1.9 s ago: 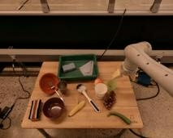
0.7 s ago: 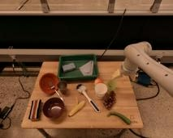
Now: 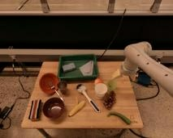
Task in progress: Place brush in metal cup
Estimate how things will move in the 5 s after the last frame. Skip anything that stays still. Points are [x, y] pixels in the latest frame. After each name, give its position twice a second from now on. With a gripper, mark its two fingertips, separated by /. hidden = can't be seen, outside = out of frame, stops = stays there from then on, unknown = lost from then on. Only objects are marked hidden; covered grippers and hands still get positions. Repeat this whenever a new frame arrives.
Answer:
robot's right gripper: [131, 82]/[113, 82] [131, 82]/[113, 82] [128, 84]/[111, 88] [124, 90]/[108, 96] [116, 95]/[101, 104] [112, 99]/[98, 108] [105, 100]/[92, 109] [101, 102]/[89, 113] [98, 101]/[86, 113] [97, 102]/[85, 114] [97, 102]/[85, 114]

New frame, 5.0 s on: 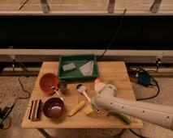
white dish brush: [88, 97] [88, 97] [87, 98] [87, 98] [88, 99] [89, 96] [90, 92] [89, 88] [83, 81] [77, 75] [70, 71]
robot's right gripper: [97, 102]/[85, 114] [98, 103]/[89, 113] [95, 106]/[93, 108] [94, 107]/[93, 108] [94, 107]/[93, 108] [95, 102]/[95, 103] [98, 94]/[97, 95] [93, 84]/[92, 85] [86, 76]/[85, 77] [79, 69]/[79, 70] [72, 67]/[71, 67]

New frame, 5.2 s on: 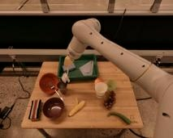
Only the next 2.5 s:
white dish brush: [67, 71] [62, 72] [61, 75] [62, 77] [62, 78] [63, 78]
robot's right gripper: [69, 66]/[69, 67] [63, 66]/[62, 67] [62, 69]/[61, 70] [62, 72]/[62, 73] [63, 71]/[60, 77] [66, 66]/[59, 79]

